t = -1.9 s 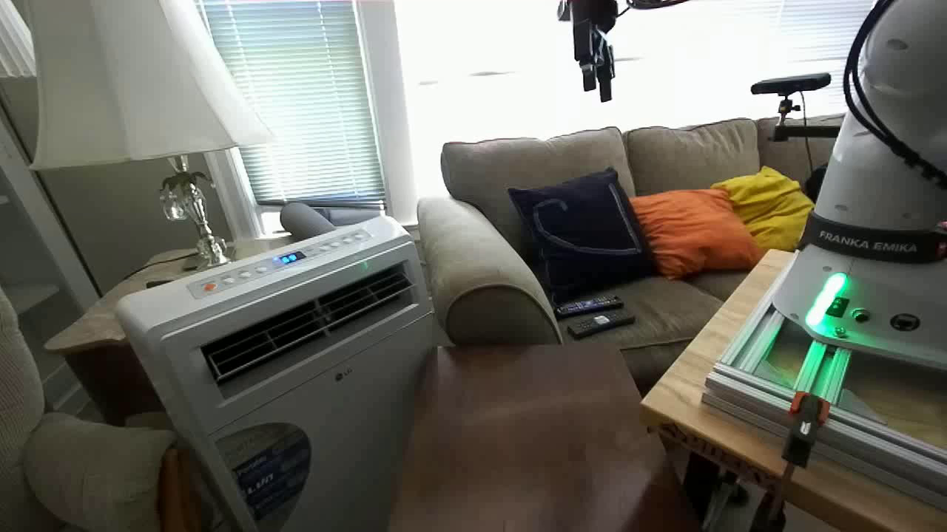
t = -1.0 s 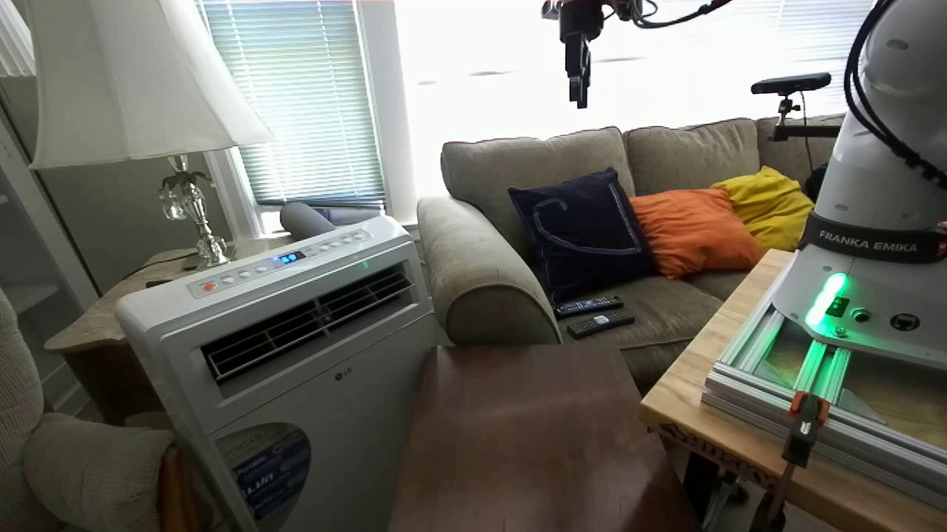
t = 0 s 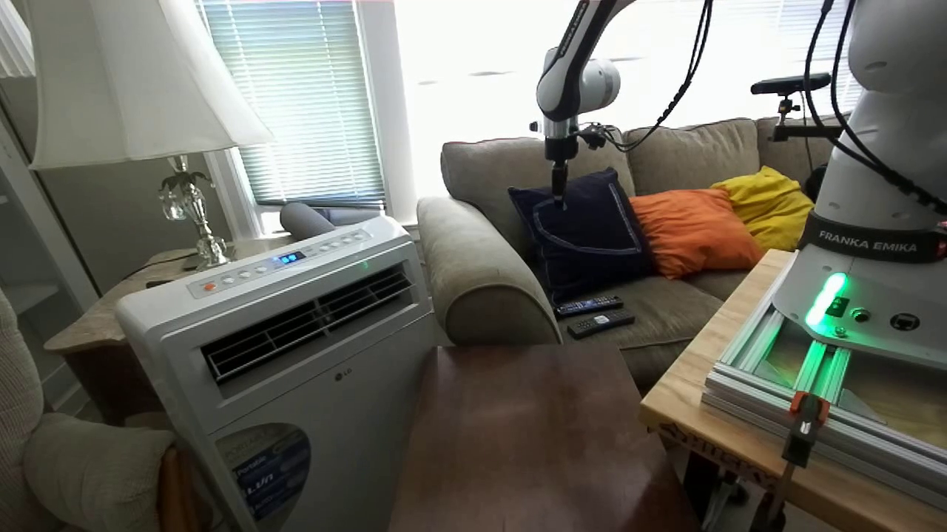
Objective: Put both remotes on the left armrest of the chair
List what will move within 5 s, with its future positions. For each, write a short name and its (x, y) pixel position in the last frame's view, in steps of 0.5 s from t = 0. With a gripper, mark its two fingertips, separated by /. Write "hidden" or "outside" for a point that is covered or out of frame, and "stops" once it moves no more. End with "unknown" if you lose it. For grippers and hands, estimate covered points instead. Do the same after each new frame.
gripper: (562, 196)/(559, 207) (556, 198)/(559, 210) (565, 220)/(575, 232) (580, 228)/(590, 242) (579, 230)/(591, 244) (587, 234)/(599, 247) (602, 256)/(614, 268) (600, 276)/(612, 288) (596, 282)/(605, 295) stops

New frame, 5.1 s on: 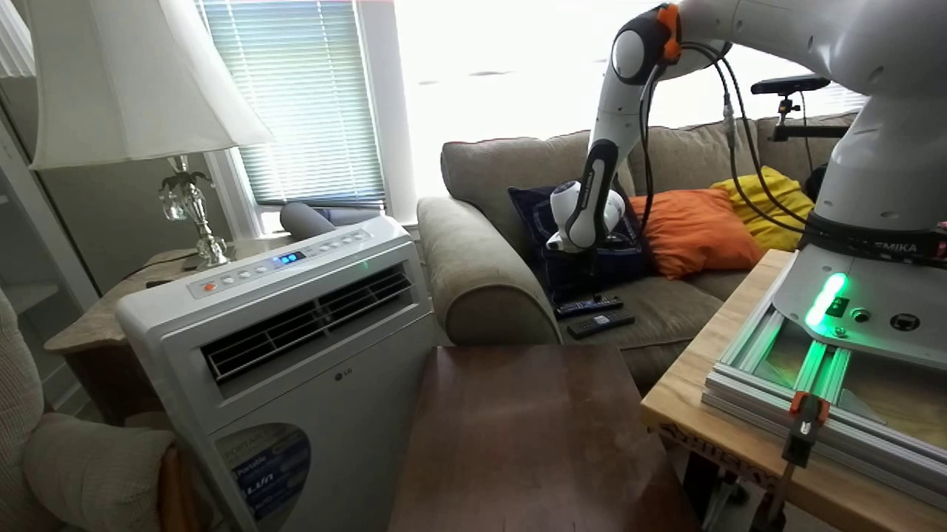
long black remote with many buttons: (589, 307) (589, 307) (589, 307) (589, 307) (589, 307) (586, 285) (582, 260) (568, 248) (548, 238) (527, 230) (518, 228)
gripper: (588, 285)/(598, 299) (587, 294)/(598, 308) (583, 297)/(593, 312) (579, 297)/(588, 311) (581, 303)/(586, 312) (577, 284)/(582, 293) (573, 257)/(581, 266) (563, 246)/(573, 256) (540, 233)/(550, 244) (517, 225)/(524, 236) (517, 224)/(524, 235)

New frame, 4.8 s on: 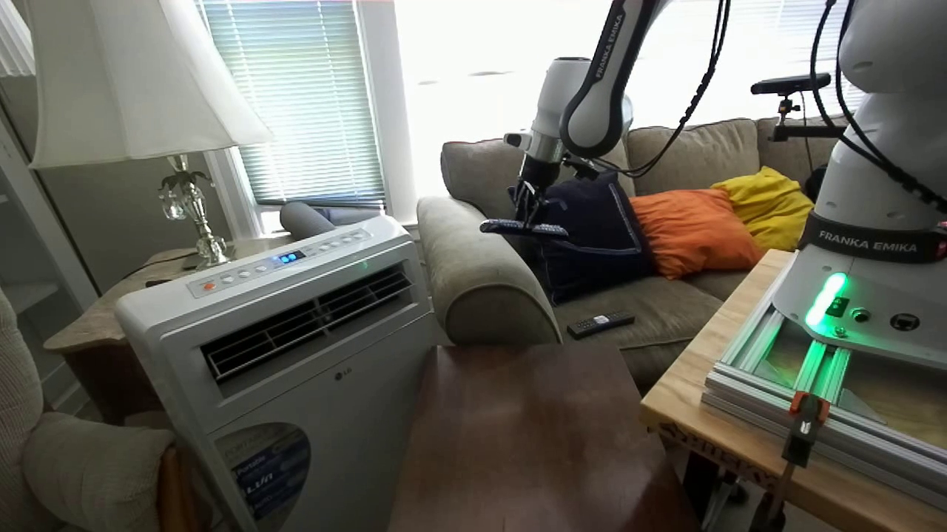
long black remote with many buttons: (524, 229) (509, 227) (498, 228) (494, 242) (491, 252) (493, 252) (525, 266) (584, 312) (632, 364) hidden hidden
gripper: (518, 224)/(524, 235) (507, 221)/(513, 232) (491, 222)/(495, 233) (489, 238)/(493, 250) (485, 247)/(487, 259) (482, 236)/(485, 256) (524, 231)/(521, 250) (550, 234)/(546, 251) (559, 240)/(557, 257) (569, 248)/(567, 266) (582, 257)/(579, 276)

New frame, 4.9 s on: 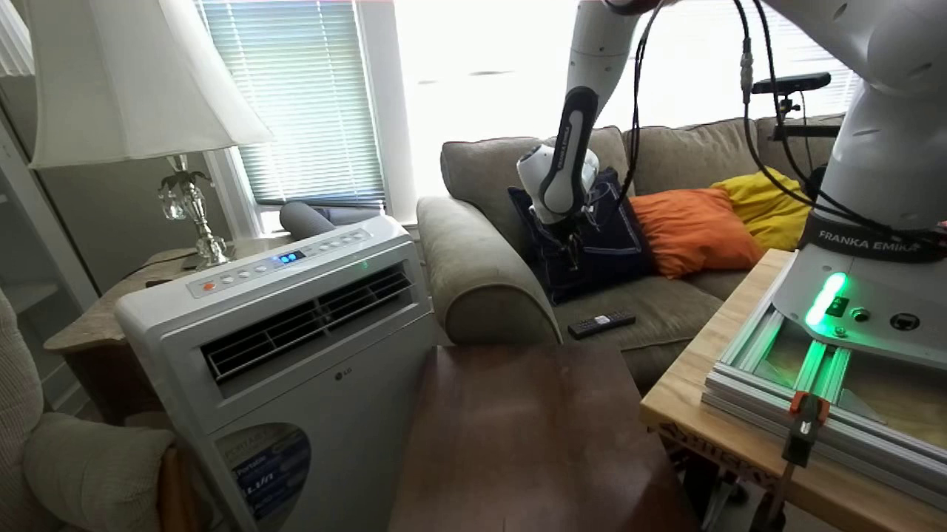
black remote with white button patch: (601, 324) (601, 324) (601, 324) (601, 324) (601, 324) (601, 324) (601, 324) (601, 324) (581, 295) (559, 264) (537, 233)
gripper: (582, 254)/(578, 273) (582, 274)/(586, 292) (569, 282)/(579, 298) (589, 294)/(608, 303) (588, 299)/(609, 307) (585, 305)/(605, 317) (583, 315)/(600, 328) (583, 323)/(592, 331) (568, 300)/(577, 309) (553, 263)/(562, 272) (517, 230)/(528, 240)

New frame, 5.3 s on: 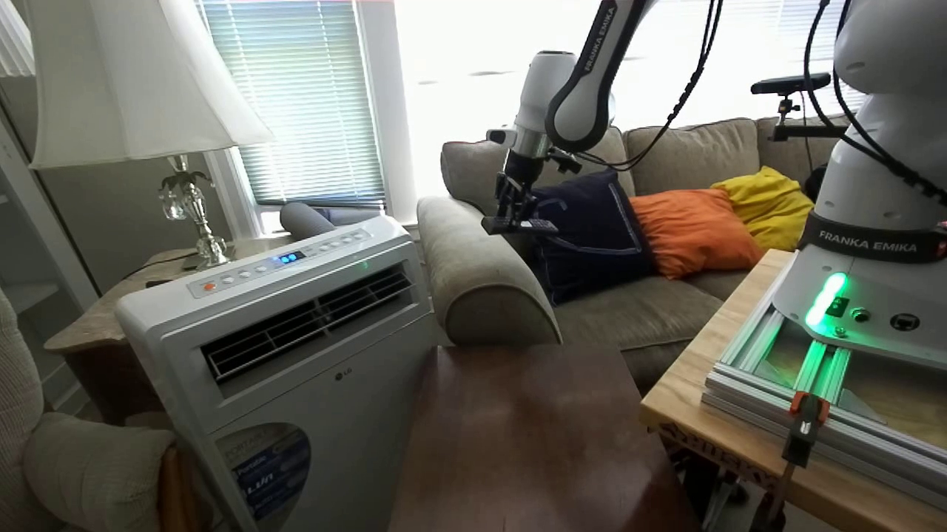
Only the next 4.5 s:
black remote with white button patch: (519, 226) (520, 226) (500, 225) (492, 236) (491, 253) stops
gripper: (500, 221)/(510, 232) (500, 222)/(510, 233) (481, 220)/(489, 231) (475, 231)/(481, 242) (471, 248)/(476, 258) (465, 239)/(469, 254) (483, 221)/(486, 238) (530, 207)/(542, 223) (551, 205)/(565, 220) unknown

